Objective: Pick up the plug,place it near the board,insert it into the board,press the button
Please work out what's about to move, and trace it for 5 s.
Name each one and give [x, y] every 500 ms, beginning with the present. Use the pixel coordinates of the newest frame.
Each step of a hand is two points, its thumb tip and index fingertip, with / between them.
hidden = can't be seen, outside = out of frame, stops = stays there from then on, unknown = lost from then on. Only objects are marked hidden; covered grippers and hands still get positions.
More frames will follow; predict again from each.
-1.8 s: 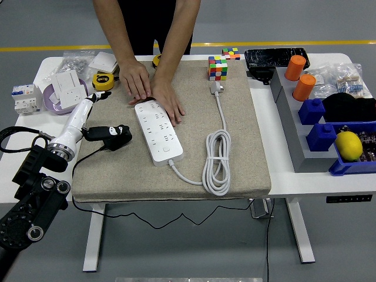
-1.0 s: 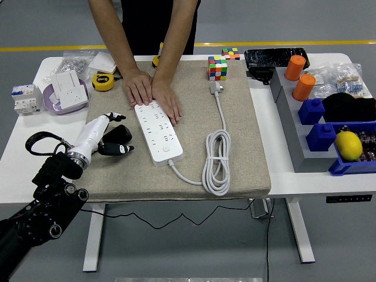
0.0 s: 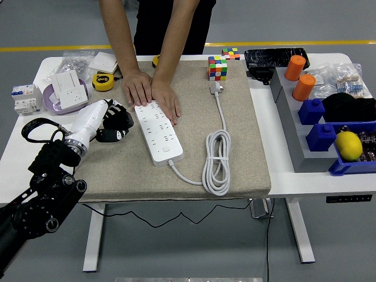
black power adapter plug: [120, 122] [146, 116] [141, 126] [140, 129] stops
white and black robot hand: [128, 132]/[126, 113] [153, 126]/[151, 106] [146, 136]/[146, 115] [145, 137]/[144, 118] [145, 139]/[143, 119] [146, 141]/[145, 120] [154, 140]/[150, 109] [163, 129]/[150, 91] [159, 116]/[140, 90] [159, 133]/[141, 108] [163, 141]/[145, 118]

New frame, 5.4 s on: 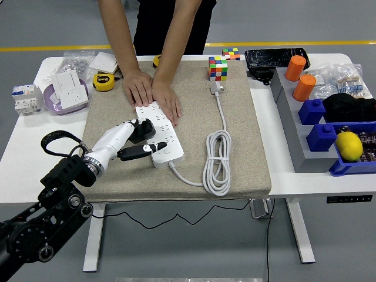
white and black robot hand: [167, 144]/[148, 123] [170, 142]/[153, 121] [171, 140]/[156, 120] [181, 139]/[168, 117] [162, 152]/[168, 142] [160, 159]/[167, 148] [158, 161]/[166, 150] [162, 155]/[171, 143] [177, 141]/[178, 118] [174, 148]/[167, 115] [159, 159]/[163, 140]

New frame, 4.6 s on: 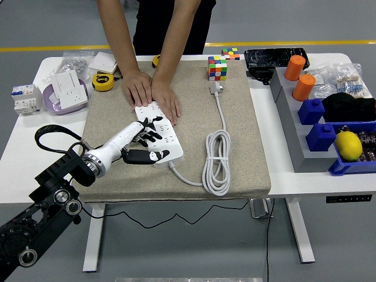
white and black robot hand: [169, 152]/[162, 118] [155, 162]/[163, 148] [162, 163]/[170, 151] [159, 162]/[167, 151] [159, 160]/[167, 149] [153, 147]/[160, 134] [117, 99]/[115, 80] [86, 98]/[61, 71] [87, 98]/[58, 70] [88, 98]/[60, 71] [94, 103]/[69, 74]
human hand on the left: [149, 86]/[150, 103] [149, 86]/[150, 103] [149, 86]/[150, 103] [149, 86]/[150, 103] [149, 86]/[150, 103] [147, 78]/[147, 92] [141, 63]/[139, 70] [153, 116]/[155, 133] [154, 118]/[156, 133] [154, 117]/[156, 133] [153, 107]/[155, 122]
human hand on the right: [133, 107]/[173, 126] [133, 107]/[173, 126] [133, 107]/[173, 126] [133, 107]/[173, 126] [133, 107]/[173, 126] [133, 107]/[173, 126] [136, 106]/[172, 126] [146, 107]/[163, 133] [148, 114]/[157, 143] [148, 112]/[160, 141] [143, 110]/[168, 135]

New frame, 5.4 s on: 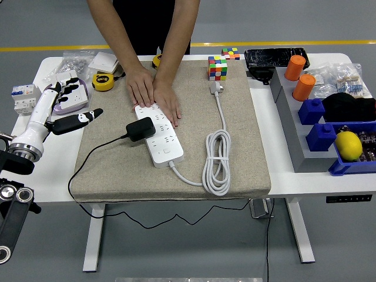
black power adapter plug: [140, 129] [140, 129] [140, 129] [140, 129] [141, 129] [139, 126] [122, 121] [113, 126] [115, 137] stops
white and black robot hand: [103, 110]/[79, 79] [142, 126]/[129, 95] [150, 137]/[142, 108] [156, 139]/[149, 113] [150, 139]/[140, 118] [151, 135]/[138, 116] [135, 129]/[121, 110] [125, 134]/[113, 114] [125, 146]/[115, 124] [97, 105]/[80, 81] [34, 71]/[17, 55]
human hand on the left: [151, 88]/[152, 103] [151, 88]/[152, 103] [152, 88]/[152, 103] [154, 88]/[153, 103] [154, 88]/[153, 103] [154, 88]/[153, 103] [154, 88]/[153, 103] [154, 87]/[154, 102] [154, 86]/[156, 101] [134, 55]/[133, 65] [106, 11]/[101, 14]
human hand on the right: [133, 109]/[175, 127] [133, 109]/[175, 127] [135, 108]/[174, 127] [147, 101]/[175, 128] [147, 101]/[175, 128] [147, 101]/[175, 128] [147, 101]/[175, 128] [148, 101]/[175, 128] [149, 100]/[175, 127] [168, 66]/[187, 85] [189, 13]/[191, 22]

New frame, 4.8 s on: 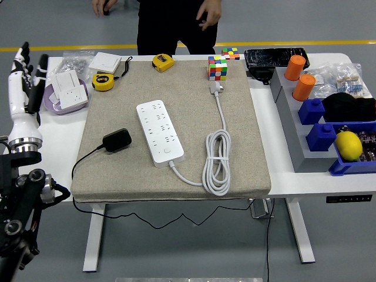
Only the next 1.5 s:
white and black robot hand: [45, 55]/[26, 42] [18, 96]/[2, 74] outside outside
human hand on the right: [197, 19]/[200, 26] [176, 5]/[178, 17] [118, 133]/[113, 152] [119, 136]/[116, 154]

